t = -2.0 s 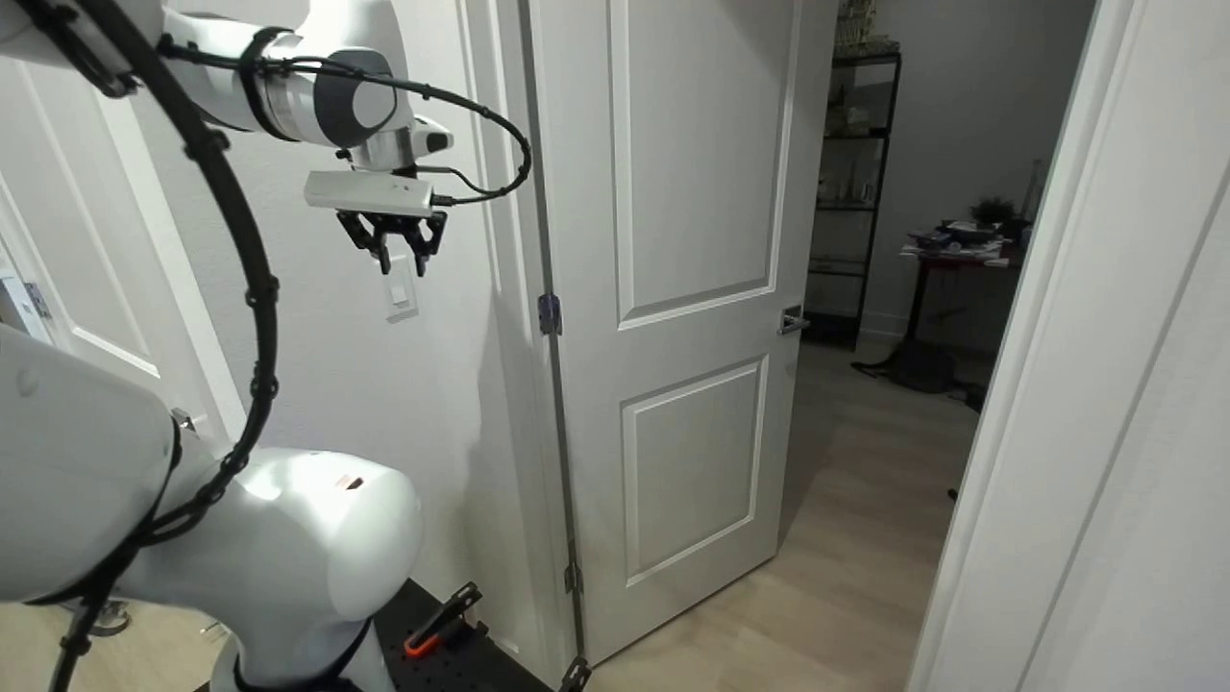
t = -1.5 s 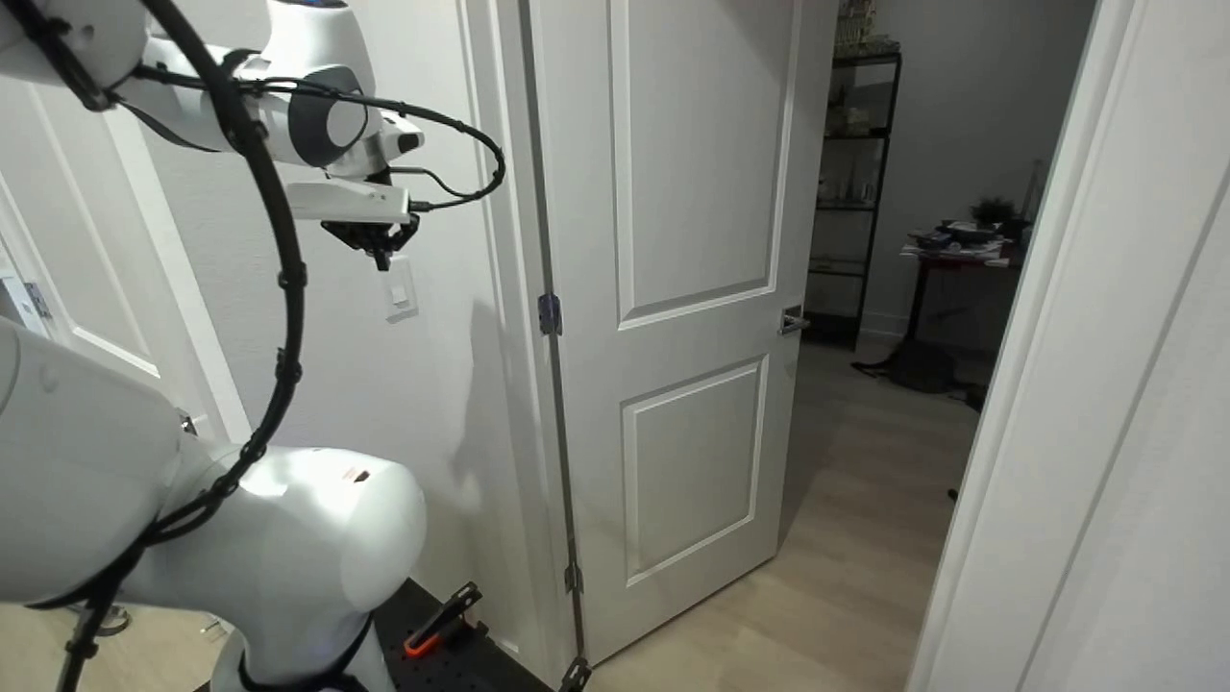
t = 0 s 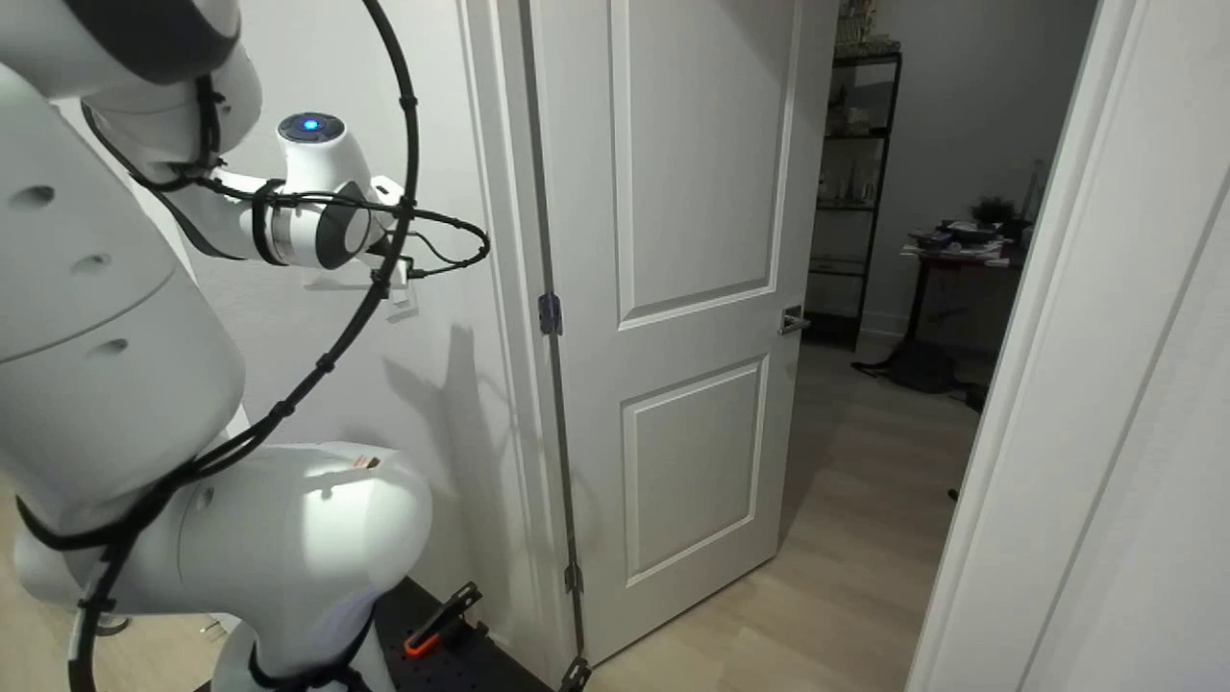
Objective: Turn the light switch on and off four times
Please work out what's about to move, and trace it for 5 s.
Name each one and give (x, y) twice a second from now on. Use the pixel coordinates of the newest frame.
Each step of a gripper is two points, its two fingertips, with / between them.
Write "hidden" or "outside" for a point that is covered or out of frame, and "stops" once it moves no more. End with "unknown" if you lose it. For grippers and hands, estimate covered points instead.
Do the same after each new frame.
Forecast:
gripper: (386, 293)/(385, 293) (396, 298)/(396, 299) (412, 301)/(411, 301) (414, 297)/(413, 297) (409, 298)/(409, 298) (413, 302)/(412, 302) (423, 312)/(408, 311) (434, 302)/(390, 300) (434, 293)/(378, 289) (431, 288)/(374, 284) (416, 284)/(387, 282)

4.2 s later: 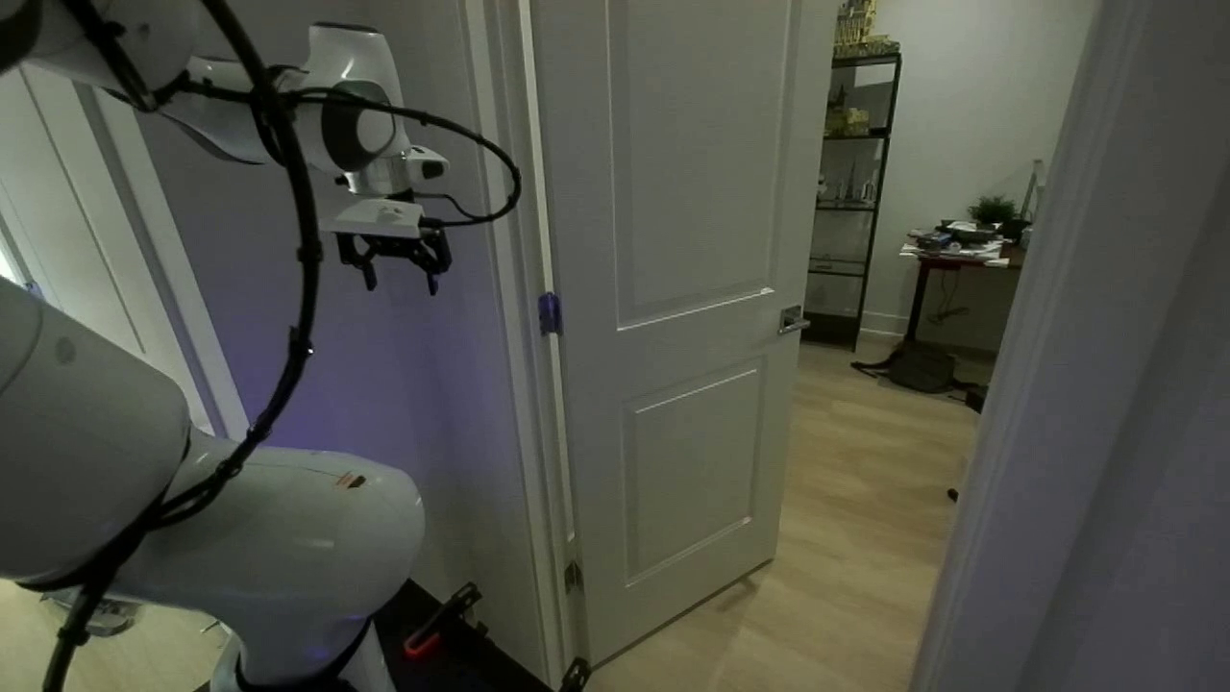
gripper: (433, 290)/(376, 287) (426, 288)/(378, 284) (405, 276)/(390, 276) (386, 265)/(386, 265) (390, 275)/(390, 275) (396, 286)/(396, 286) (408, 291)/(407, 291) (415, 283)/(415, 283) (415, 280)/(415, 280) (411, 272)/(410, 272) (409, 270)/(408, 270)

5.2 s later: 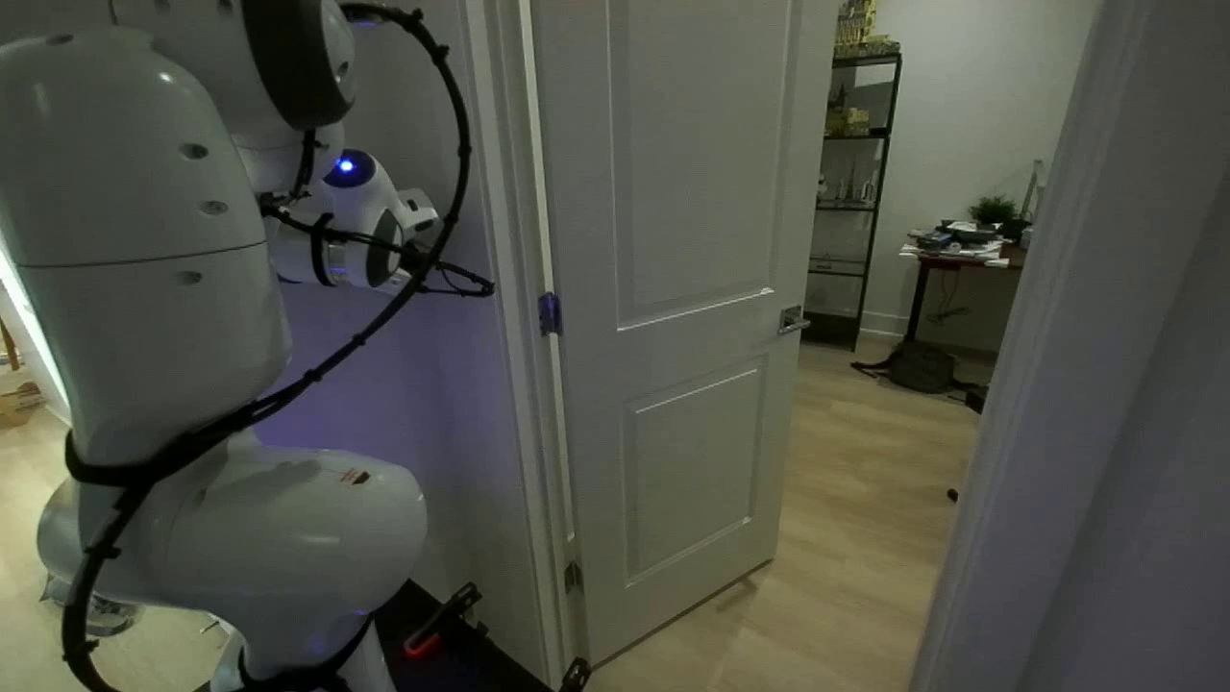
gripper: (409, 270)/(408, 270) (408, 273)/(408, 272) (409, 274)/(408, 273) (409, 274)/(409, 274) (401, 287)/(401, 287) (392, 310)/(392, 310) (411, 318)/(388, 315) (419, 299)/(362, 295) (412, 293)/(345, 294) (401, 295)/(334, 299) (379, 277)/(345, 281)

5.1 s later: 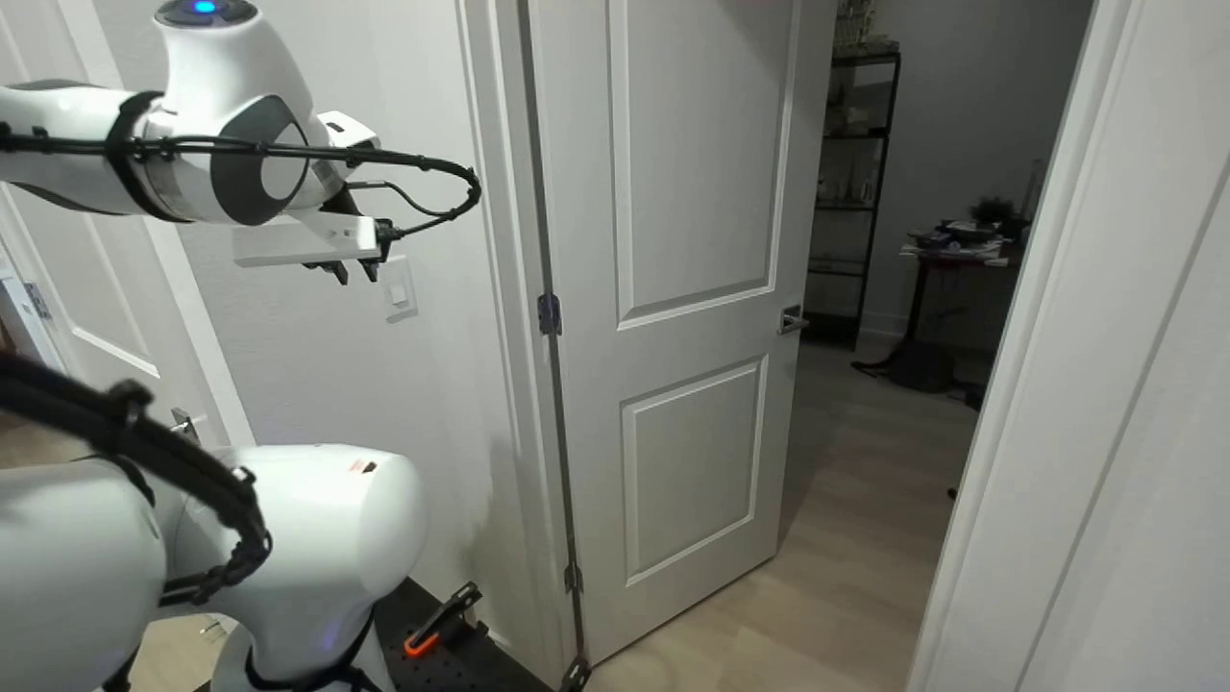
gripper: (375, 275)/(346, 278) (357, 283)/(357, 283) (387, 307)/(387, 307) (410, 316)/(410, 316) (416, 297)/(415, 297) (411, 292)/(411, 292) (401, 288)/(401, 288) (395, 290)/(395, 290) (399, 293)/(399, 293) (408, 296)/(407, 296) (410, 293)/(410, 293)

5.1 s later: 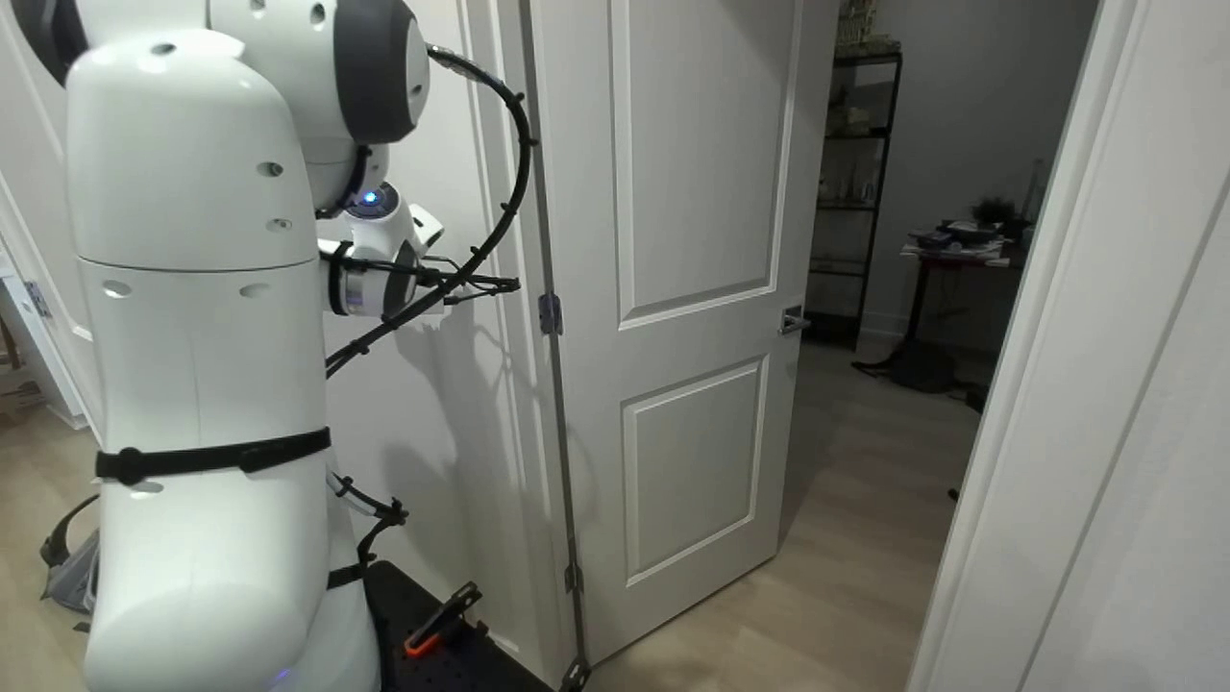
gripper: (409, 292)/(409, 292) (402, 292)/(401, 292) (398, 292)/(398, 292) (397, 292)/(397, 293) (405, 293)/(389, 293) (425, 290)/(383, 291) (424, 294)/(377, 296) (416, 296)/(394, 298) (407, 291)/(407, 291) stops

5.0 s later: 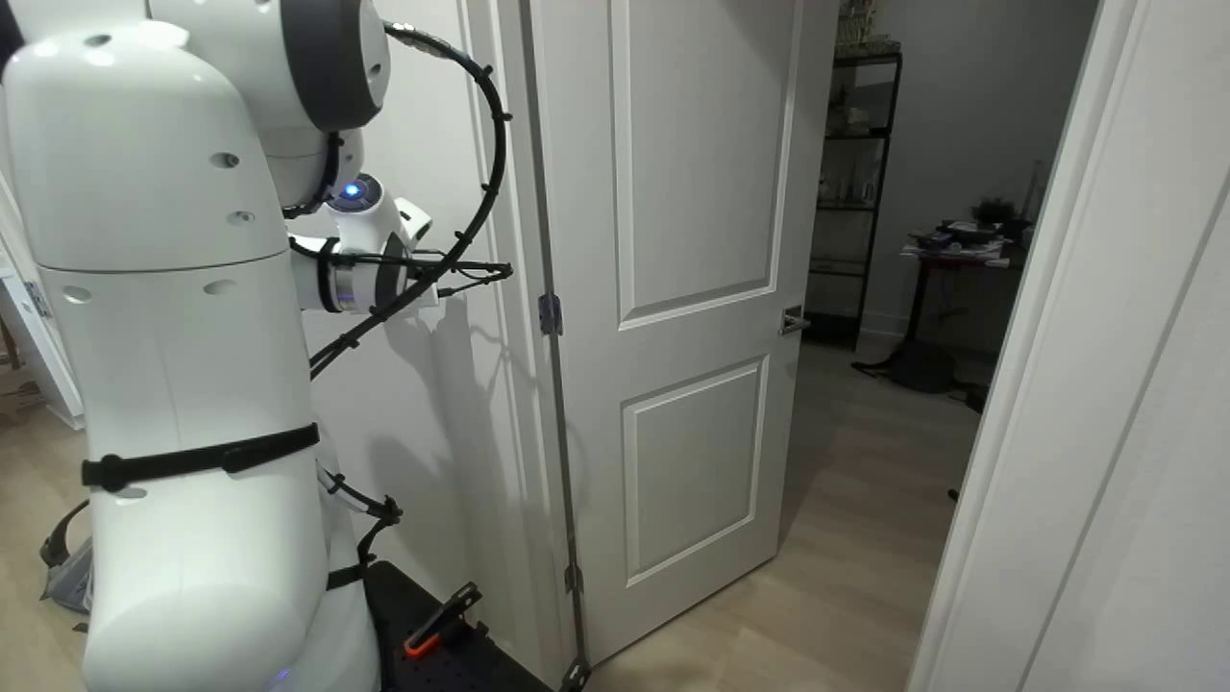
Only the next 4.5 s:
gripper: (405, 289)/(404, 289) (404, 289)/(404, 289) (404, 289)/(404, 289) (405, 287)/(405, 287) (397, 290)/(396, 290) (397, 293)/(396, 293) (395, 291)/(394, 291) (391, 283)/(391, 284) (385, 290)/(384, 290) (385, 312)/(384, 312)

